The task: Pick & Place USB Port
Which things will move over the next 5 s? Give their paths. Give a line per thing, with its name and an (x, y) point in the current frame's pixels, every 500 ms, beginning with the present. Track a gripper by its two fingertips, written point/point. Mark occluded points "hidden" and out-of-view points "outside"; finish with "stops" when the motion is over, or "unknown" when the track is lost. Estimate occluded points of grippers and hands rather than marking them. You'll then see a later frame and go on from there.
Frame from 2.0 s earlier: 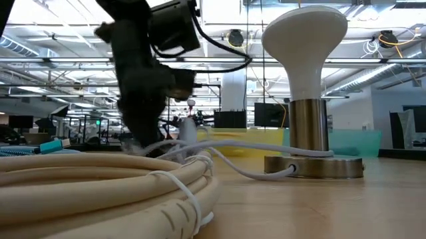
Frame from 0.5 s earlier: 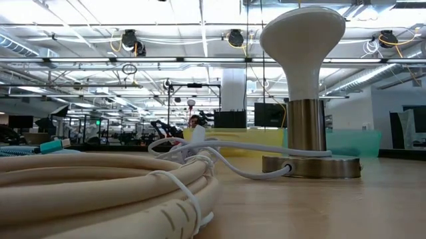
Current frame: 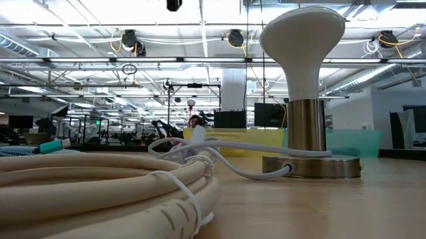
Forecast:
grey bundled cable: hidden hidden hidden (322, 120) (334, 132) hidden hidden hidden hidden hidden hidden
teal braided USB cable: (30, 150) (30, 150) (30, 150) (30, 150) (30, 150) (30, 150) (30, 150) (30, 150) (31, 151) (88, 95) (174, 11)
robot's left gripper: outside outside outside outside outside outside (59, 22)/(47, 5) outside (17, 152)/outside (30, 142)/(29, 142) outside
robot's right gripper: outside (246, 1)/(246, 1) (301, 69)/(301, 69) (312, 118)/(312, 118) (327, 126)/(325, 123) (312, 97)/(313, 89) (276, 17)/(283, 26) outside outside outside outside

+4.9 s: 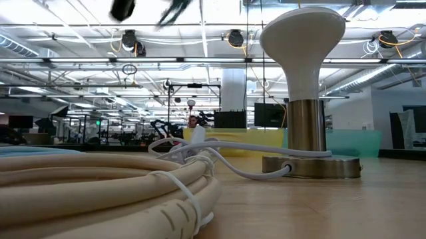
teal braided USB cable: (174, 11) hidden hidden hidden hidden hidden (327, 82) (330, 112) hidden hidden hidden
robot's right gripper: outside outside outside outside outside outside (319, 73)/(319, 72) (326, 118)/(326, 118) (315, 121)/(314, 120) (322, 115)/(320, 106) (277, 69)/(283, 67)

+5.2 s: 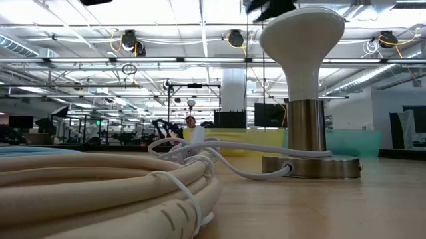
beige coiled cable: (103, 195) (103, 195) (103, 195) (103, 195) (103, 195) (109, 117) (137, 65) (191, 62) (219, 92) (228, 105) (226, 108)
robot's left gripper: outside (75, 38)/(73, 17) (48, 51)/(39, 13) (55, 113)/(48, 103) (71, 147)/(71, 147) (59, 157)/(59, 157) (111, 28)/(112, 27) (179, 55)/(180, 55) (200, 90)/(201, 90) (214, 102)/(215, 102) (209, 105)/(209, 104)
robot's right gripper: (247, 16)/(254, 25) outside outside outside outside outside outside outside outside outside outside

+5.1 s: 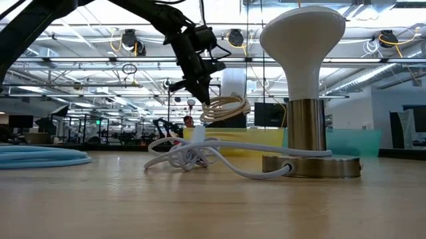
beige coiled cable: (225, 109) (228, 120) (226, 123) (224, 124) (225, 127) (227, 135) (228, 138) stops
robot's left gripper: (209, 105)/(209, 104) (213, 121)/(213, 121) (209, 122)/(211, 121) (207, 122)/(207, 122) (207, 122)/(208, 122) (205, 114)/(211, 113) (216, 80)/(216, 80) (150, 55)/(150, 55) (82, 98)/(82, 98) (62, 123)/(55, 122) (54, 163)/(40, 168)

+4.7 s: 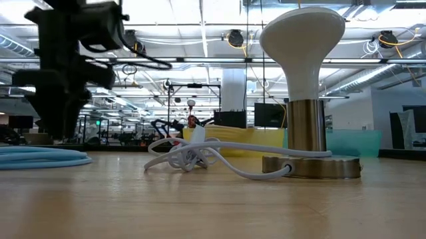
light blue coiled cable: (40, 157) (47, 154) (152, 105) (214, 84) (230, 99) (222, 112) (230, 116) (230, 122) (230, 125) stops
robot's left gripper: (65, 138)/(54, 139) (50, 168)/(48, 169) (159, 108)/(160, 107) (208, 92)/(208, 92) (214, 116)/(214, 115) (208, 117)/(209, 117) (214, 115)/(217, 114) (211, 115)/(218, 113) (256, 75)/(256, 75) (239, 99)/(239, 99) (241, 110)/(241, 110)

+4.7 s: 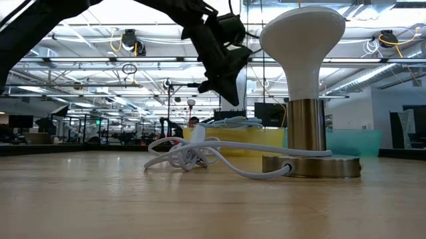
robot's left gripper: (238, 103)/(238, 103) (241, 115)/(241, 115) (241, 122)/(241, 122) (233, 123)/(233, 123) (246, 112)/(246, 112) (231, 124)/(231, 124) (225, 125)/(225, 125) (221, 116)/(221, 116) (189, 33)/(189, 33) (86, 24)/(86, 24) outside

